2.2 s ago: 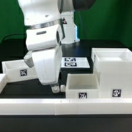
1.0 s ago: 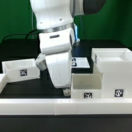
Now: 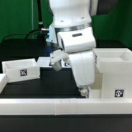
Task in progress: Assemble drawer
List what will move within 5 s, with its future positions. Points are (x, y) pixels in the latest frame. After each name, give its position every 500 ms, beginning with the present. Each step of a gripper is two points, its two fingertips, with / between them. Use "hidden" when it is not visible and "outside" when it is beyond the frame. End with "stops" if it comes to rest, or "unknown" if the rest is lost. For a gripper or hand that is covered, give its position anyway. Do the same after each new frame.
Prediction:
white drawer with knob: (102, 88) (109, 88) stops
gripper: (82, 94)/(78, 84) (92, 93)/(87, 82) (82, 92)/(79, 81) (56, 74)/(58, 66) (40, 64)/(46, 58) (36, 65)/(47, 59) (20, 59)/(38, 55) (20, 60)/(40, 56) (22, 60)/(41, 56) (15, 61)/(35, 58) (16, 61)/(35, 59)

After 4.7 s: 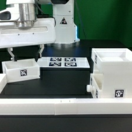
white drawer with knob: (21, 70) (21, 70) (21, 70) (21, 70) (21, 70) (21, 70) (31, 62) (41, 54) (46, 54) (55, 56) (63, 61)
gripper: (16, 61)/(35, 59) (18, 62)/(37, 59) (22, 63)/(41, 60) (23, 70)/(41, 67) (25, 71)/(40, 69) (31, 70)/(34, 70) (39, 63)/(41, 63) (53, 54)/(54, 54) (54, 54)/(55, 54) (55, 55)/(56, 55) (66, 63)/(66, 62)

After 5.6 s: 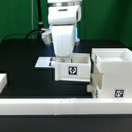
white drawer with knob: (73, 67) (73, 69) (76, 72) (78, 73) (79, 73) (80, 74) (80, 74) (79, 74) (80, 74) (82, 74) (84, 74)
gripper: (68, 65)/(68, 64) (68, 66)/(68, 66) (68, 69)/(68, 69) (70, 71)/(70, 70) (71, 71)/(70, 71) (72, 71)/(72, 70) (72, 71)/(72, 71) (73, 71)/(72, 70) (71, 71)/(71, 71) (73, 71)/(73, 70) (73, 71)/(73, 71)

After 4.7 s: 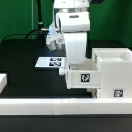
white drawer with knob: (82, 73) (86, 74) (86, 75) (86, 75) (86, 75) (86, 75) (86, 75) (91, 75) (97, 74) (106, 74) (110, 73)
gripper: (72, 71)/(72, 70) (75, 71)/(75, 71) (78, 72)/(77, 71) (78, 71)/(77, 68) (76, 58)/(75, 52) (60, 58)/(58, 51) (57, 69)/(55, 61) (62, 80)/(59, 70) (75, 78)/(71, 68) (88, 79)/(83, 69) (93, 78)/(89, 68)

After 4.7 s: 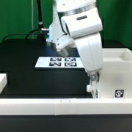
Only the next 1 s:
gripper: (93, 79)/(88, 68) (85, 77)/(81, 66) (76, 75)/(74, 64)

